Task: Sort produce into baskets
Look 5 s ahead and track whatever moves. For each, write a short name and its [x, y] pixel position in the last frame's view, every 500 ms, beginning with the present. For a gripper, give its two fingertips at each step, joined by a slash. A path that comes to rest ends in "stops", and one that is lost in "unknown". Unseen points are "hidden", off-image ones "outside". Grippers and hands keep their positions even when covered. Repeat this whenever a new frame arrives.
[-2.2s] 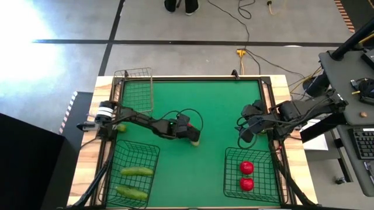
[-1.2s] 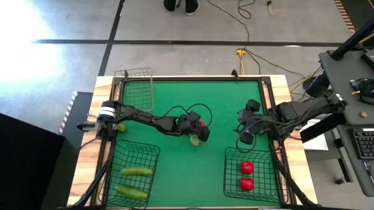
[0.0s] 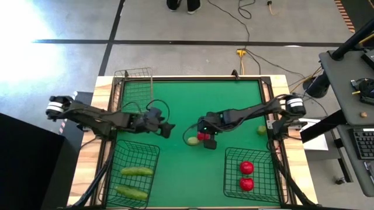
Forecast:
red bell pepper: [203, 135] [203, 135] [215, 144] [235, 160] [251, 172] [255, 170] hidden hidden [264, 174] stops
robot's left gripper: [166, 119]/[175, 125] [165, 126]/[173, 134] [163, 126]/[170, 137] [175, 129]/[179, 142] [189, 133]/[194, 146] [191, 132]/[194, 146] [194, 137]/[196, 148] [188, 128]/[191, 133] [140, 86]/[144, 90] [131, 89]/[134, 93] [136, 96]/[139, 99]
robot's right gripper: [203, 140]/[204, 127] [201, 140]/[203, 130] [213, 144]/[217, 134] [247, 179]/[256, 171] [252, 185]/[264, 174] [245, 176]/[255, 164] [242, 173]/[252, 161] [235, 163]/[245, 151] [220, 150]/[227, 137] [220, 155]/[228, 143] [220, 154]/[228, 143]

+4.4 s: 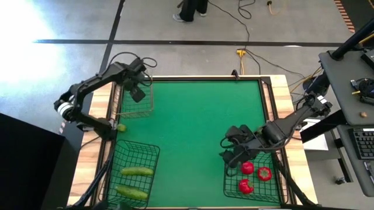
small green vegetable: [262, 130] [262, 130] [262, 130] [262, 130] [262, 130] [262, 130] [260, 129] hidden hidden hidden [191, 118]
robot's left gripper: [132, 88]/[135, 92] [135, 95]/[138, 98] [135, 94]/[140, 99] [134, 87]/[141, 93] [137, 91]/[142, 99] [138, 96]/[140, 103] [138, 96]/[141, 104] [139, 103]/[143, 111] [150, 119]/[155, 129] [154, 118]/[162, 128] [174, 113]/[182, 124]
robot's right gripper: [220, 154]/[227, 141] [220, 155]/[228, 143] [218, 155]/[227, 144] [224, 129]/[235, 118] [248, 125]/[256, 114] [261, 137]/[265, 125] [261, 135]/[264, 129] [227, 128]/[230, 122] [192, 122]/[194, 115] [186, 120]/[190, 109] [197, 118]/[201, 104]

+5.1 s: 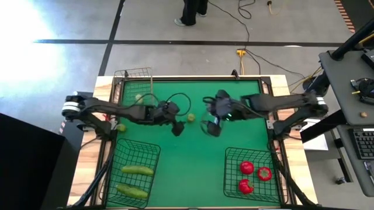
small pale green vegetable: [138, 99] [138, 99] [138, 99] hidden hidden hidden [144, 98] [144, 96] stops
small green vegetable: [191, 118] [191, 118] [191, 117] [172, 100] hidden hidden hidden hidden [129, 101] stops
robot's left gripper: [178, 112]/[185, 123] [186, 113]/[194, 123] [188, 115]/[195, 121] [179, 104]/[183, 107] [134, 92]/[138, 94] [136, 99]/[141, 102] [133, 99]/[138, 102] [128, 100]/[134, 104] [125, 98]/[134, 104] [127, 127]/[136, 134] [126, 126]/[136, 129]
robot's right gripper: [201, 120]/[205, 106] [211, 138]/[217, 123] [212, 140]/[217, 125] [212, 139]/[218, 125] [212, 139]/[218, 124] [215, 150]/[220, 136] [216, 153]/[221, 139] [217, 155]/[221, 140] [217, 155]/[221, 140] [211, 145]/[215, 130] [210, 147]/[212, 131]

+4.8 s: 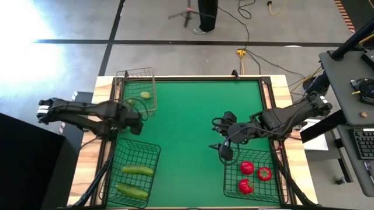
robot's left gripper: [123, 125]/[133, 129] [132, 121]/[141, 122] [128, 126]/[130, 125] [126, 127]/[126, 127] [126, 128]/[126, 128] [118, 129]/[118, 129] [124, 130]/[124, 130] [139, 128]/[139, 128] [134, 140]/[134, 140] [134, 138]/[134, 138] [135, 138]/[138, 140]
robot's right gripper: [209, 145]/[212, 130] [213, 150]/[214, 134] [222, 146]/[222, 129] [239, 137]/[237, 120] [243, 135]/[241, 118] [239, 137]/[238, 120] [233, 140]/[234, 124] [227, 141]/[229, 125] stops

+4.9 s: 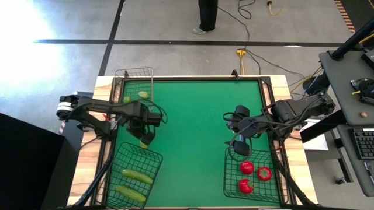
small green vegetable: [144, 143] [144, 143] [145, 143] [146, 143] [147, 143] [130, 102] [131, 101] [134, 102] [135, 103] hidden [135, 103]
robot's left gripper: [136, 136]/[137, 138] [138, 139]/[147, 145] [138, 144]/[148, 149] [141, 144]/[150, 147] [149, 139]/[154, 141] [134, 103]/[140, 105] [132, 100]/[137, 101] [131, 101]/[137, 103] [131, 96]/[141, 100] [150, 92]/[153, 97] [156, 113]/[156, 114]
robot's right gripper: [225, 142]/[226, 126] [227, 145]/[227, 128] [237, 144]/[235, 127] [240, 142]/[238, 125] [240, 142]/[238, 125] [237, 139]/[235, 123] [233, 136]/[235, 121] [227, 127]/[230, 113] [222, 121]/[225, 106] [211, 113]/[213, 100] [227, 108]/[227, 108]

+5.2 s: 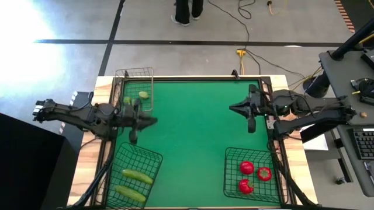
robot's left gripper: [158, 118]/[158, 119] [154, 121]/[154, 122] [153, 119]/[153, 120] [149, 124]/[149, 125] [148, 119]/[148, 120] [149, 121]/[149, 122] [149, 123]/[149, 125] stops
robot's right gripper: [229, 107]/[229, 107] [244, 112]/[244, 112] [245, 120]/[245, 120] [240, 125]/[240, 125] [238, 126]/[238, 126] [236, 125]/[236, 125] [237, 128]/[237, 128] [238, 128]/[238, 128] [236, 129]/[236, 129] [234, 132]/[234, 132] [234, 132]/[234, 132]

